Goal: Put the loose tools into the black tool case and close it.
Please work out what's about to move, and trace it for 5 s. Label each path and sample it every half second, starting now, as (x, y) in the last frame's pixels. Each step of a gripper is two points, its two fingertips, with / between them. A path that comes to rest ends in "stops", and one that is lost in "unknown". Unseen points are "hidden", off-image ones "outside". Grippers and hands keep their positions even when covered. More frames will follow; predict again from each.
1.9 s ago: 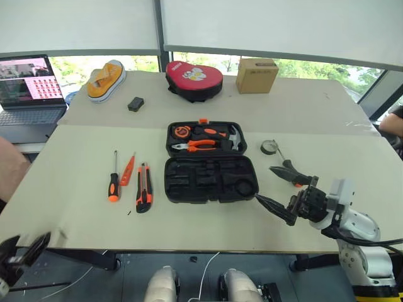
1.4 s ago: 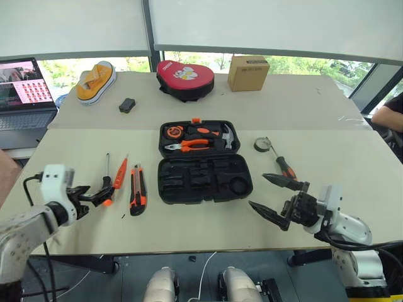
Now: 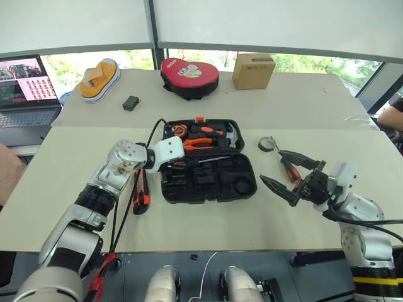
black and orange screwdriver: (195, 162) (195, 162) (195, 163) (195, 164) (193, 165) (192, 165) (192, 165) (185, 165) (192, 165) stops
black and orange screwdriver: (288, 165) (288, 165) (288, 165) (288, 165) (288, 165) (288, 165) (298, 159) (266, 137) (220, 164) (219, 165) (217, 169)
orange voltage tester pen: hidden hidden hidden hidden (128, 172) (128, 172) (128, 172) (120, 175) (127, 172) (126, 173) (124, 173)
roll of black tape: (268, 145) (268, 145) (268, 145) (268, 145) (268, 145) (268, 145) (259, 148) (247, 147) hidden hidden hidden
left gripper: (191, 160)/(192, 165) (193, 159)/(195, 166) (197, 159)/(199, 164) (200, 162)/(201, 164) (167, 166)/(170, 193) (170, 177)/(174, 208) (173, 174)/(177, 205) (151, 169)/(164, 195) (137, 180)/(152, 203) stops
right gripper: (278, 152)/(259, 176) (276, 156)/(258, 179) (275, 160)/(258, 182) (295, 162)/(274, 180) (336, 193)/(309, 202) (305, 176)/(295, 181) (304, 164)/(299, 170) (274, 139)/(269, 147) (225, 160)/(225, 166) (224, 161)/(224, 167) (218, 164)/(218, 170)

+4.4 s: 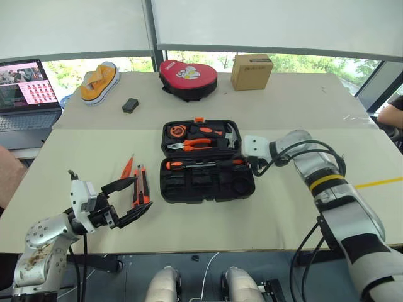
black tool case: (205, 162) (203, 163) (201, 165) (197, 165) (199, 165) (202, 165) (204, 165) stops
black and orange screwdriver: (192, 165) (190, 165) (187, 166) (182, 167) (185, 167) (188, 166) (190, 166) stops
black and orange screwdriver: (220, 164) (217, 168) (215, 172) (210, 173) (212, 173) (216, 172) (218, 172) stops
orange voltage tester pen: (126, 172) (125, 173) (123, 174) (118, 176) (120, 176) (123, 173) (123, 171) (123, 168) (156, 170) (189, 174) (188, 175)
orange and black utility knife: (143, 189) (141, 190) (139, 192) (134, 194) (136, 193) (139, 192) (141, 190) stops
left gripper: (137, 178)/(153, 202) (136, 177)/(152, 201) (136, 177)/(151, 200) (123, 178)/(140, 199) (63, 206)/(88, 215) (49, 212)/(72, 215) (82, 192)/(97, 196) (115, 173)/(121, 176) (150, 168)/(153, 175) (181, 169)/(183, 180) (182, 171)/(183, 181)
right gripper: (225, 160)/(225, 167) (219, 164)/(219, 169) (214, 167)/(213, 172) (208, 167)/(207, 172) (246, 167)/(240, 185) (268, 164)/(259, 192) (262, 159)/(253, 188) (256, 154)/(247, 185) (265, 158)/(256, 188) (275, 163)/(266, 194) (275, 166)/(265, 197)

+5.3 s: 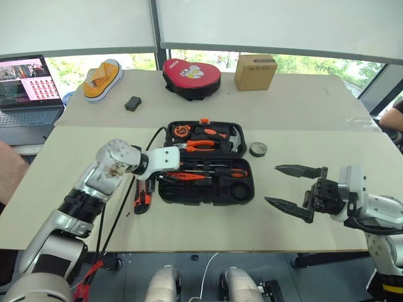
orange and black utility knife: (143, 189) (143, 189) (143, 189) (143, 189) (143, 189) (144, 188) (149, 182) (157, 167) (185, 182) (190, 185) (195, 189)
left gripper: (183, 171)/(183, 181) (192, 166)/(190, 180) (191, 174)/(191, 177) (128, 186)/(139, 195) (85, 191)/(107, 204) (127, 183)/(147, 190) (145, 179)/(160, 185) (153, 164)/(159, 176) (184, 172)/(184, 188) (193, 169)/(194, 185) (202, 166)/(204, 183)
right gripper: (275, 167)/(264, 198) (273, 168)/(264, 198) (272, 167)/(263, 197) (277, 172)/(267, 201) (275, 173)/(267, 203) (264, 167)/(258, 199) (264, 166)/(258, 197) (273, 166)/(265, 196) (278, 167)/(269, 196) stops

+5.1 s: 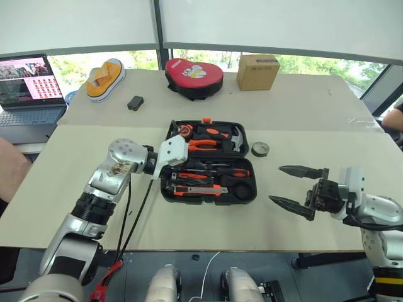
roll of black tape: (258, 150) (258, 150) (258, 150) (258, 150) (258, 150) (255, 149) (250, 157) (239, 185) (241, 188) (241, 191) (240, 195)
left gripper: (204, 165)/(207, 182) (199, 179)/(200, 187) (195, 183)/(194, 188) (172, 159)/(180, 176) (150, 161)/(163, 184) (151, 165)/(164, 188) (155, 168)/(166, 194) (161, 176)/(170, 203) (154, 177)/(162, 205) (152, 168)/(158, 186) (158, 157)/(160, 160)
right gripper: (278, 168)/(268, 196) (284, 170)/(272, 196) (292, 173)/(277, 196) (295, 169)/(280, 189) (268, 144)/(260, 165) (253, 147)/(249, 161) (247, 155)/(245, 162) (236, 184)/(233, 192) (237, 185)/(239, 199) (242, 177)/(245, 189) (248, 166)/(248, 170)

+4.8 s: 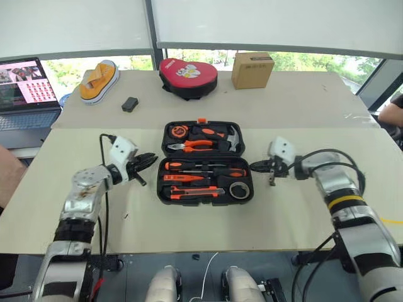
black tool case: (206, 165) (204, 172) (206, 178) (208, 184) (210, 186) (211, 186) (212, 185) (212, 182) (208, 182) (207, 193) (205, 198)
black and orange screwdriver: (191, 165) (190, 173) (191, 179) (192, 186) (194, 187) (195, 187) (196, 186) (196, 184) (192, 191) (189, 200) (189, 200)
black and orange screwdriver: (220, 172) (219, 181) (221, 187) (223, 194) (225, 196) (226, 196) (227, 195) (226, 193) (223, 200) (222, 208) (220, 206)
orange voltage tester pen: (186, 177) (183, 186) (184, 193) (185, 200) (188, 202) (189, 202) (190, 201) (190, 198) (185, 206) (183, 216) (183, 216)
orange and black utility knife: (196, 192) (193, 202) (194, 210) (196, 217) (198, 220) (200, 220) (200, 218) (199, 215) (195, 225) (196, 235) (195, 235)
roll of black tape: (239, 191) (240, 201) (243, 209) (246, 216) (249, 219) (250, 218) (250, 217) (249, 215) (247, 224) (248, 230) (247, 229)
left gripper: (155, 154)/(158, 157) (163, 162)/(164, 165) (165, 162)/(165, 165) (167, 162)/(167, 165) (169, 161)/(169, 165) (168, 160)/(168, 164) (174, 161)/(173, 165) (174, 157)/(174, 161) (161, 160)/(163, 164) (149, 185)/(155, 200) (132, 178)/(144, 192)
right gripper: (250, 165)/(249, 168) (246, 169)/(246, 172) (248, 164)/(248, 168) (250, 159)/(250, 163) (249, 158)/(249, 161) (246, 161)/(246, 165) (246, 162)/(246, 166) (248, 160)/(249, 164) (252, 164)/(252, 167) (266, 187)/(262, 205) (281, 180)/(272, 201)

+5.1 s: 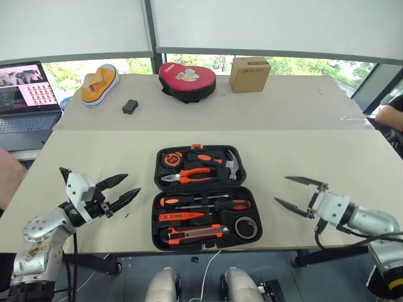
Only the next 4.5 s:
black tool case: (205, 199) (207, 198) (207, 198) (207, 192) (207, 177) (206, 176) (208, 198) (207, 197) (205, 189) (208, 184)
black and orange screwdriver: (189, 199) (191, 199) (191, 199) (192, 194) (192, 184) (191, 176) hidden hidden hidden hidden
black and orange screwdriver: (220, 205) (222, 206) (222, 206) (222, 201) (222, 190) (221, 181) hidden hidden hidden hidden
orange voltage tester pen: (183, 216) (185, 216) (184, 216) (186, 211) (187, 199) (186, 191) hidden hidden hidden hidden
orange and black utility knife: (195, 234) (197, 234) (196, 235) (197, 229) (198, 214) (198, 206) hidden hidden hidden hidden
roll of black tape: (246, 228) (249, 229) (248, 230) (248, 224) (248, 209) (246, 199) hidden hidden hidden hidden
left gripper: (128, 174)/(141, 187) (144, 168)/(154, 175) (169, 168)/(169, 171) (171, 163)/(171, 167) (162, 151)/(162, 156) (150, 162)/(155, 170) (136, 181)/(145, 194) (146, 167)/(150, 174) (160, 179)/(161, 183) (166, 172)/(167, 175)
right gripper: (285, 177)/(274, 198) (264, 164)/(256, 176) (240, 166)/(241, 170) (240, 166)/(240, 170) (244, 154)/(244, 158) (251, 159)/(250, 166) (262, 198)/(260, 206) (255, 221)/(254, 225) (239, 203)/(238, 206) (249, 193)/(248, 196)

